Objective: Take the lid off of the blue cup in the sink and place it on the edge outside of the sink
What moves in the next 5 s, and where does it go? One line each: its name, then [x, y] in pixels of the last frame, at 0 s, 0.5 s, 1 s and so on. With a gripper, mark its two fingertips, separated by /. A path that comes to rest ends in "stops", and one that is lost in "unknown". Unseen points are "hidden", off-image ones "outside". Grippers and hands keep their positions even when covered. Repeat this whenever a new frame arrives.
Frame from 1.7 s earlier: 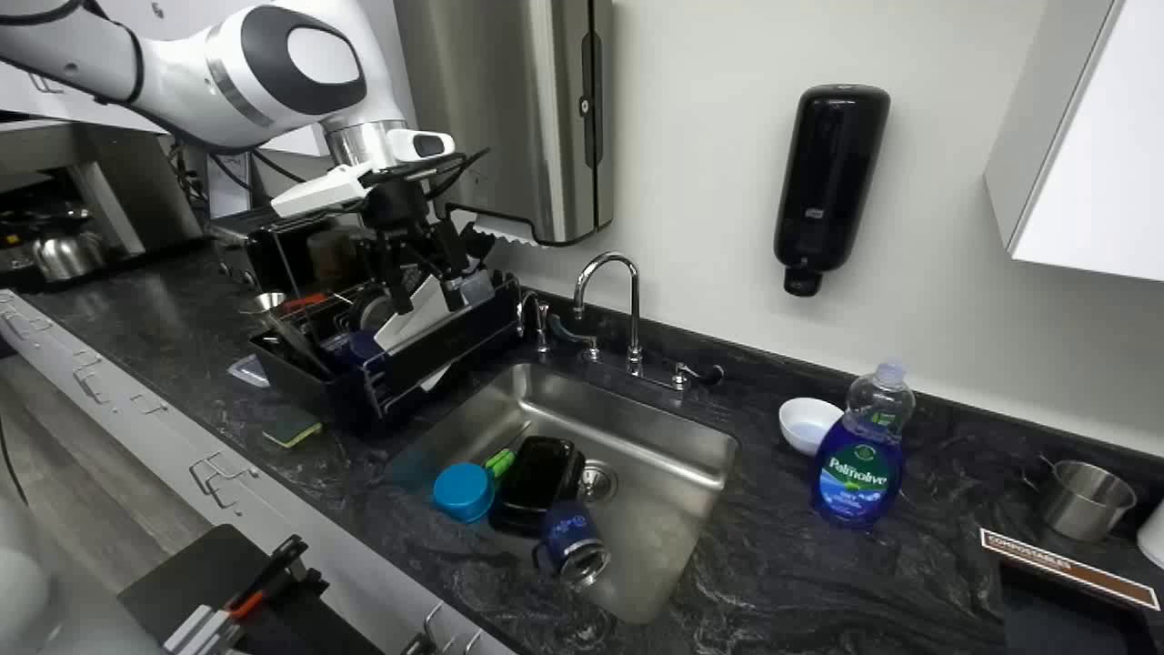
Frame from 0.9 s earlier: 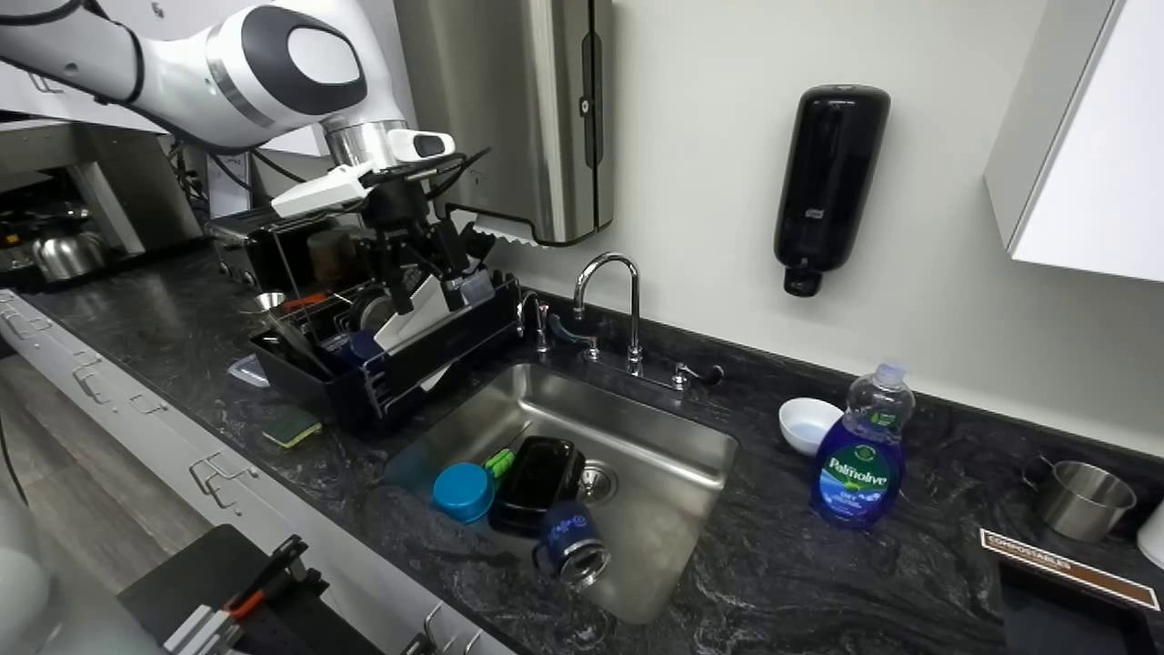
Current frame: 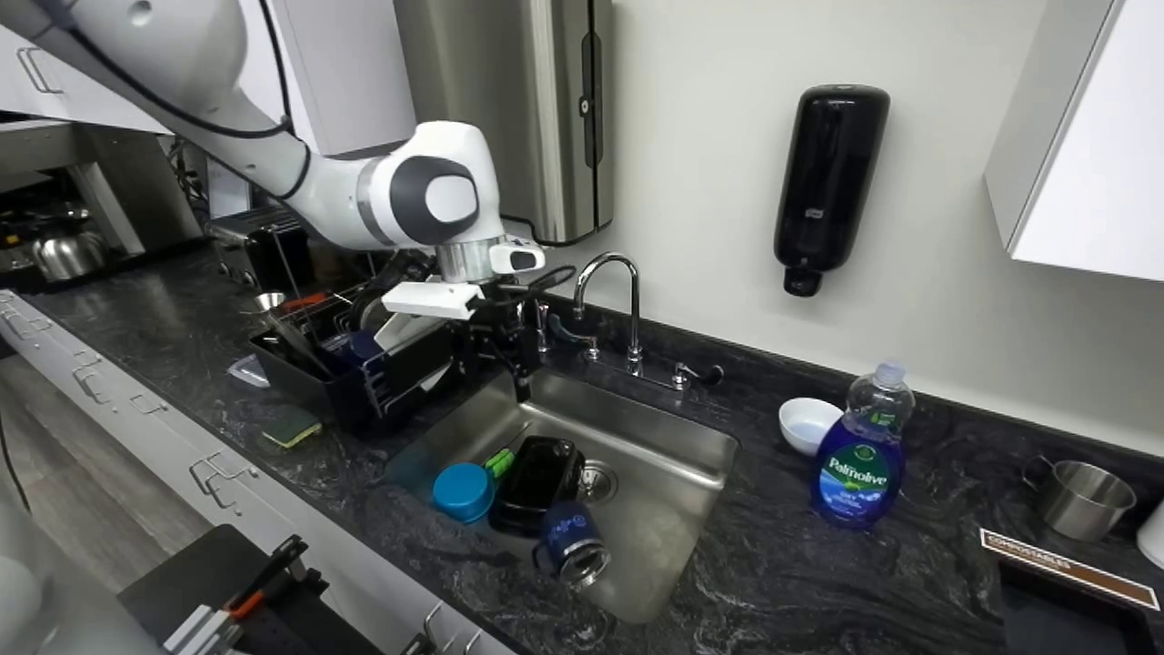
gripper: [525, 395]/[479, 387] [556, 453]/[515, 431] [566, 465]/[528, 440] [565, 464]/[527, 439] [558, 469]/[523, 443] [579, 512]/[551, 475] [594, 543]/[571, 498] [595, 552]/[575, 504] [594, 575]/[578, 523] [605, 580]/[590, 526] [608, 573]/[594, 519]

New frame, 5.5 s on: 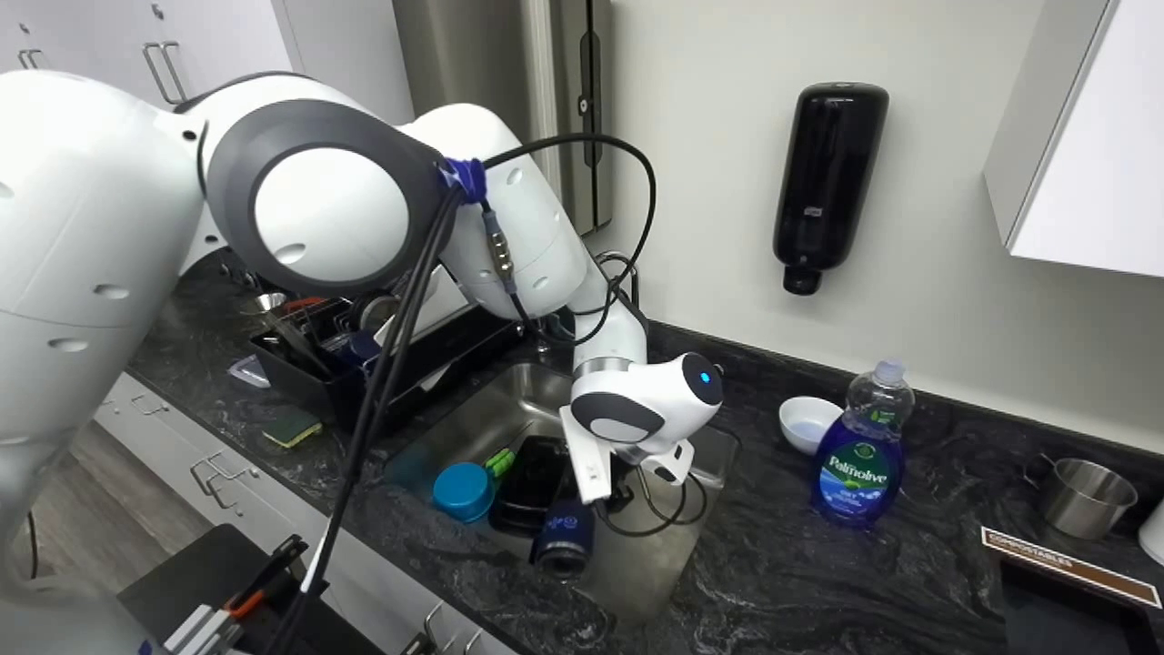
gripper: [596, 505]/[581, 457] [553, 504]/[547, 451] [505, 471]/[514, 422] [512, 462]/[530, 422] [527, 494]/[542, 454] [529, 501]/[541, 461] [537, 509]/[550, 469] [548, 537]/[563, 496] [557, 551]/[573, 509] [564, 541]/[579, 500] [571, 532]/[584, 489]

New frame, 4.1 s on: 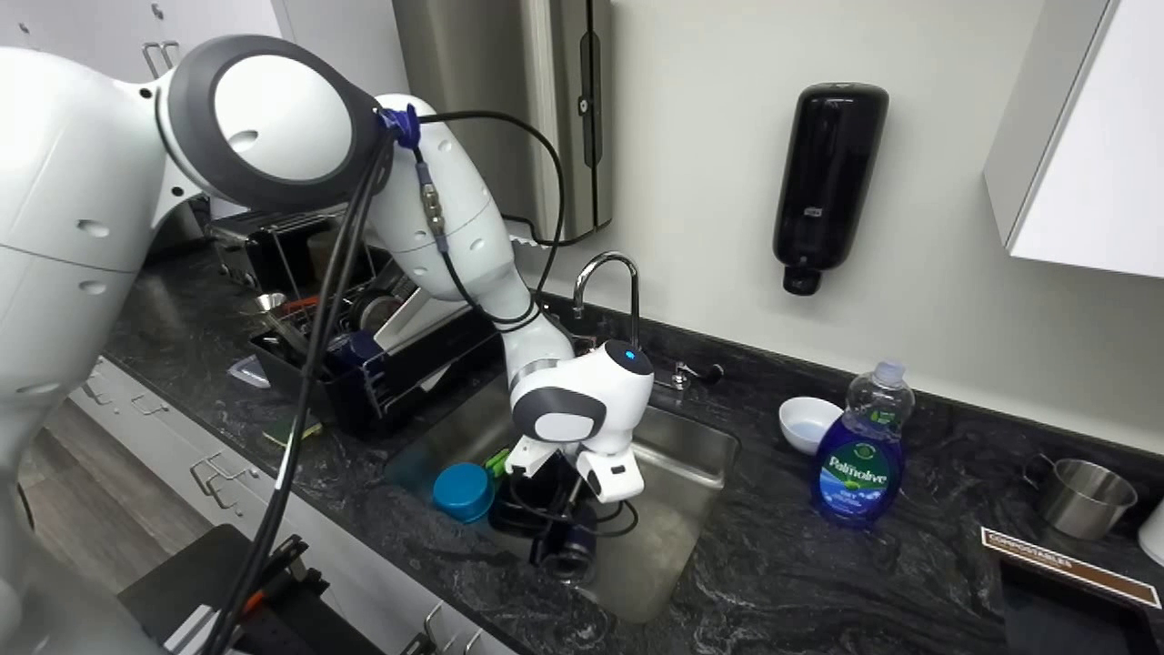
blue cup: [567, 540] [567, 540] [566, 539] [566, 539] [563, 535] [561, 531] [563, 525] [569, 516] [577, 505] stops
clear cup lid: [567, 564] [568, 561] [569, 558] [569, 555] [564, 555] [559, 554] [561, 547] [562, 537] [565, 524] [573, 523] [580, 525]
gripper: [558, 550]/[574, 509] [566, 539]/[580, 497] [572, 530]/[585, 488] [573, 524]/[585, 482] [578, 563]/[591, 516] [569, 560]/[580, 512] [566, 538]/[574, 489] [561, 528]/[565, 479] [557, 513]/[558, 466] [574, 510]/[574, 463] [587, 518]/[588, 472]

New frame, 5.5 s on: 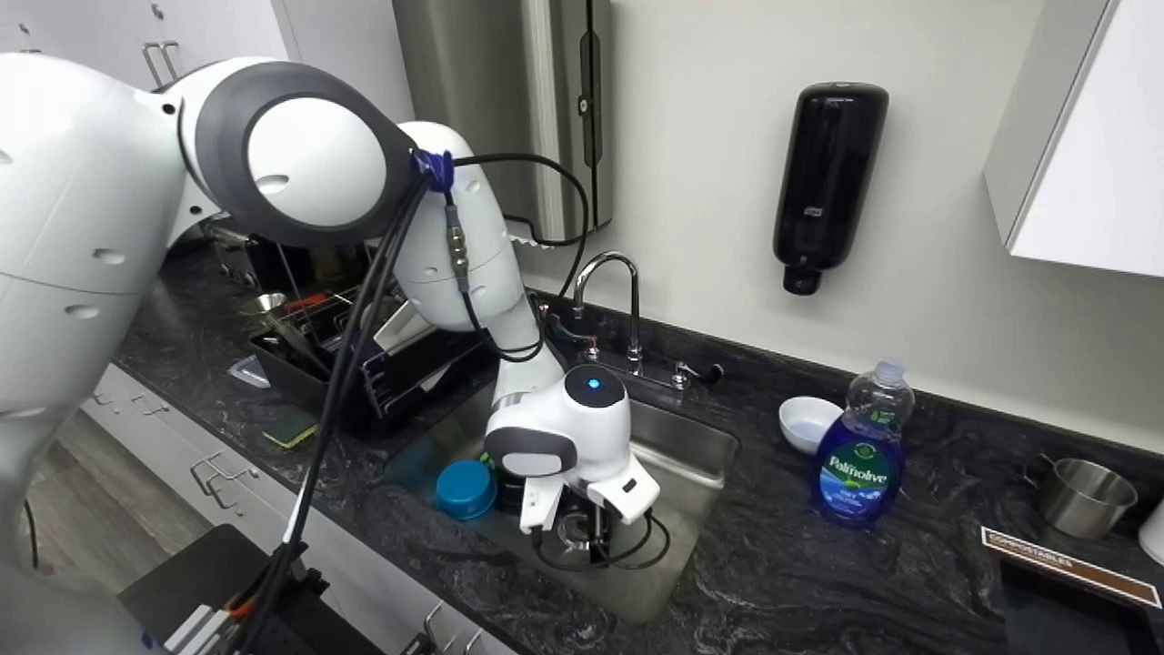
gripper: [604, 561]/[601, 510] [614, 566]/[605, 514] [566, 557]/[566, 504] [531, 535]/[545, 485] [528, 523]/[552, 476] [533, 531]/[562, 486] [540, 532]/[569, 487] [537, 538]/[565, 493] stops

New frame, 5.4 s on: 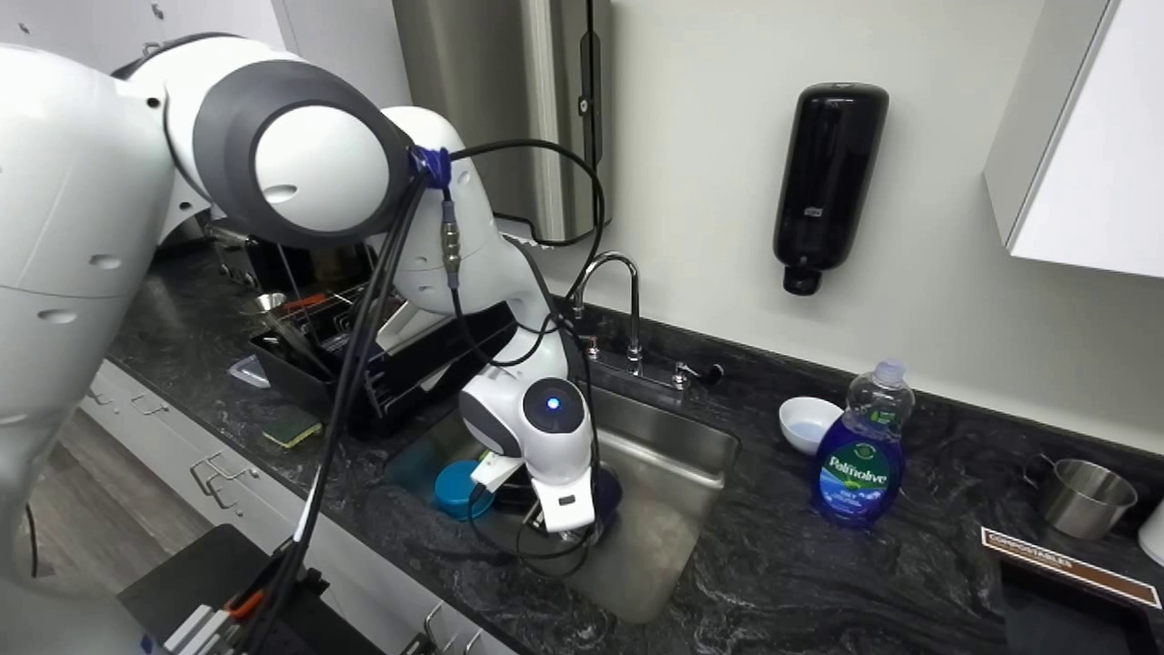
clear cup lid: [575, 529] [575, 526] [572, 527] [569, 536] [566, 545] [565, 550] [566, 551] [574, 549] stops
gripper: [553, 531]/[574, 498] [567, 510]/[573, 500] [568, 513]/[569, 510] [566, 526]/[568, 523] [570, 534]/[572, 531] [560, 551]/[572, 534] [566, 565]/[593, 525] [583, 590]/[594, 539] [622, 572]/[606, 528] [633, 555]/[604, 520] [630, 553]/[596, 523]

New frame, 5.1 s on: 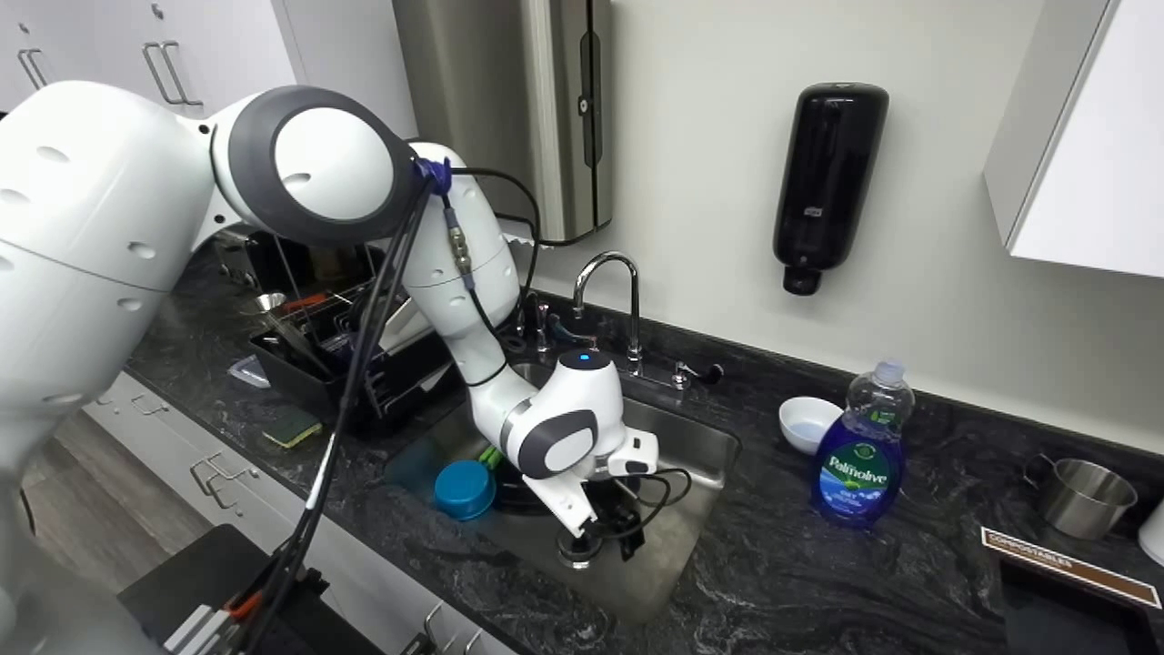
clear cup lid: [580, 548] [580, 548] [580, 548] [581, 548] [589, 550] [600, 547] [601, 553] [587, 555] [582, 539] [592, 532] [604, 526]
gripper: [629, 553]/[596, 522] [626, 552]/[591, 523] [629, 559]/[593, 530] [631, 562]/[595, 534] [626, 551]/[607, 537] [621, 546]/[619, 544] [620, 555]/[618, 553] [600, 567]/[598, 564] [591, 555]/[590, 552] [597, 543]/[597, 540] [609, 545]/[608, 541]

